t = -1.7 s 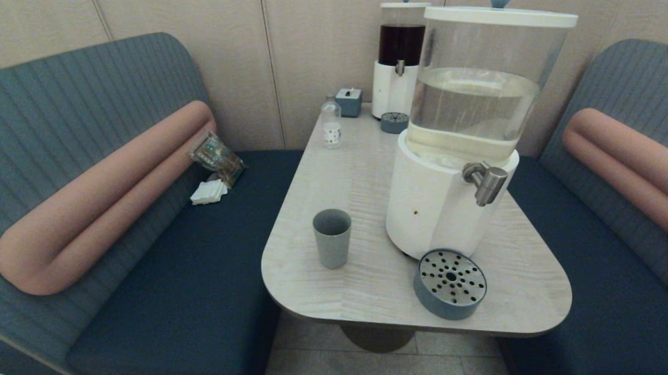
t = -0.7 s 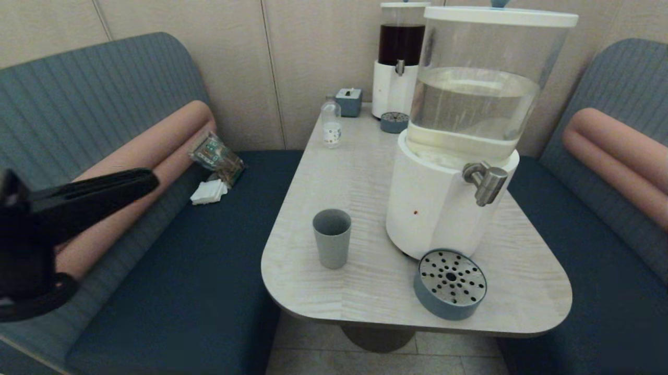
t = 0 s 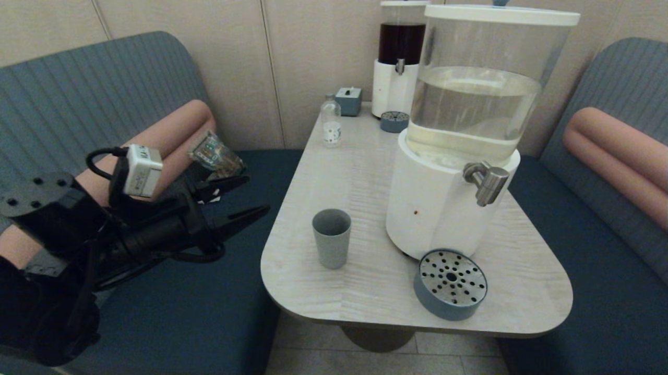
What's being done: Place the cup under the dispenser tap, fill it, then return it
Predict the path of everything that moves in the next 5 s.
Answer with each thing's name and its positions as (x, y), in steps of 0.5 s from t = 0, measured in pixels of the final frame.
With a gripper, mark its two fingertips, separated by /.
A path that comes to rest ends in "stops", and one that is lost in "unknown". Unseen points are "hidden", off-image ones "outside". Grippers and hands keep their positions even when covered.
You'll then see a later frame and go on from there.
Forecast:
grey cup: (332, 237) (332, 237) (332, 237) (332, 237) (332, 228) (340, 220) (384, 220) (432, 229) (451, 242) (456, 244) (461, 246)
left gripper: (249, 178)/(270, 207) (284, 223)/(295, 262) (302, 224)/(314, 262) (319, 222)/(333, 257) (325, 218)/(342, 244) (336, 216)/(355, 235) (376, 217)/(401, 239) (423, 224)/(451, 251) (442, 236)/(470, 265) (445, 235)/(476, 267) (449, 234)/(482, 269)

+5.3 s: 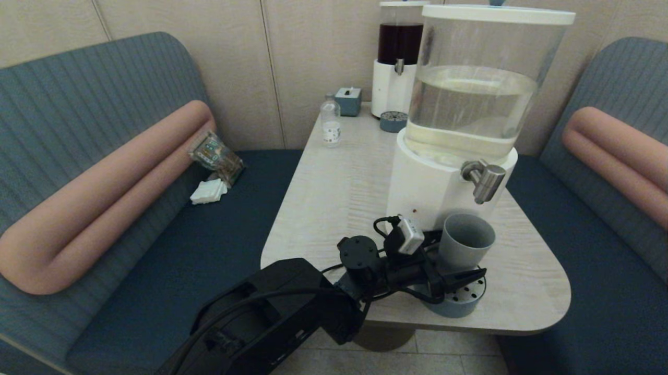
left gripper: (452, 233)/(486, 271) (439, 240)/(472, 280) (426, 246)/(458, 289) outside outside outside outside outside outside outside outside

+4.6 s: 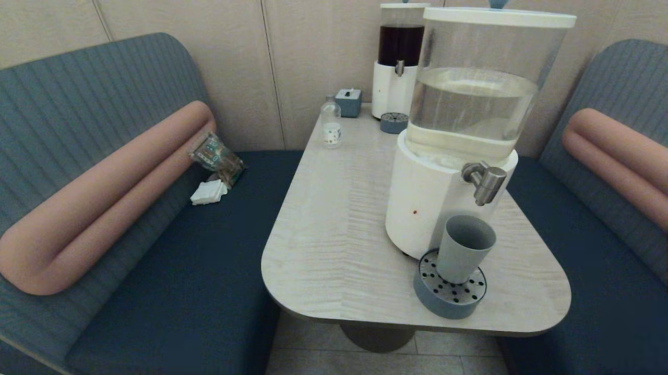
right gripper: outside outside outside (521, 148)/(523, 152) (505, 159)/(508, 163) (495, 164)/(498, 168) (490, 165)/(493, 169) (486, 165)/(490, 169) (485, 165)/(488, 169) (484, 165)/(487, 169) (480, 163)/(484, 167)

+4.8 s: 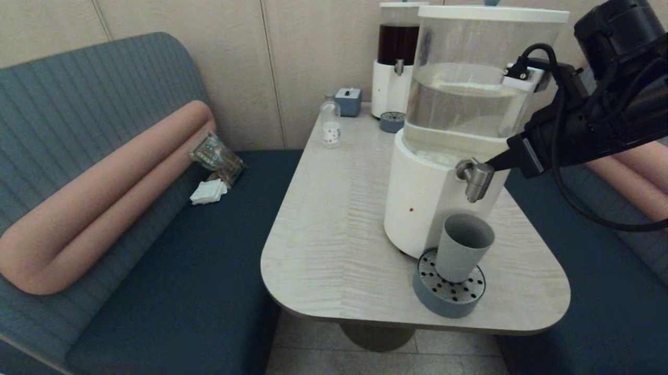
right gripper: (481, 164)/(484, 168) (479, 162)/(483, 166) (478, 161)/(481, 165) (476, 159)/(479, 164) (470, 161)/(473, 166) (465, 161)/(468, 167) (455, 165)/(459, 169) (472, 164)/(475, 168) (519, 159)/(521, 163) (550, 155)/(552, 159) outside

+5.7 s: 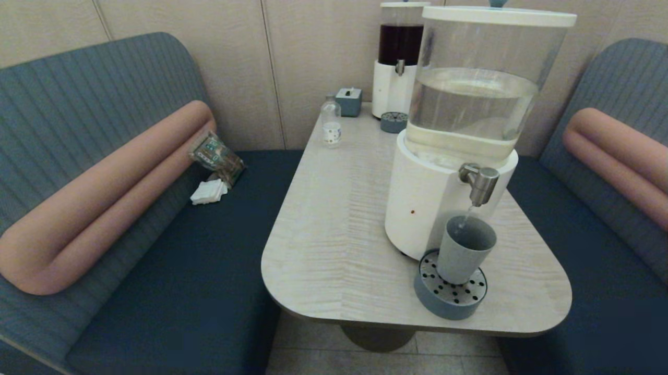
left gripper: outside outside outside outside outside outside outside (33, 75)/(37, 83) (134, 104)/(137, 111) (235, 132)/(236, 139) (330, 158)/(330, 164)

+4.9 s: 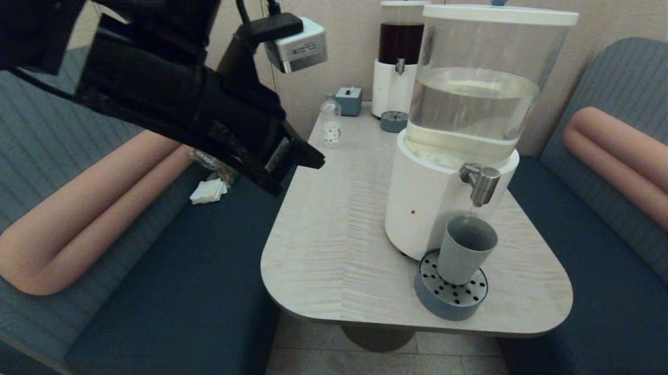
left gripper: (323, 157)/(323, 164) (375, 163)/(377, 169) (415, 169)/(418, 174) (436, 174)/(439, 178) (452, 177)/(456, 181) (461, 179)/(464, 183) (465, 180)/(469, 184) (469, 180)/(472, 184) stops

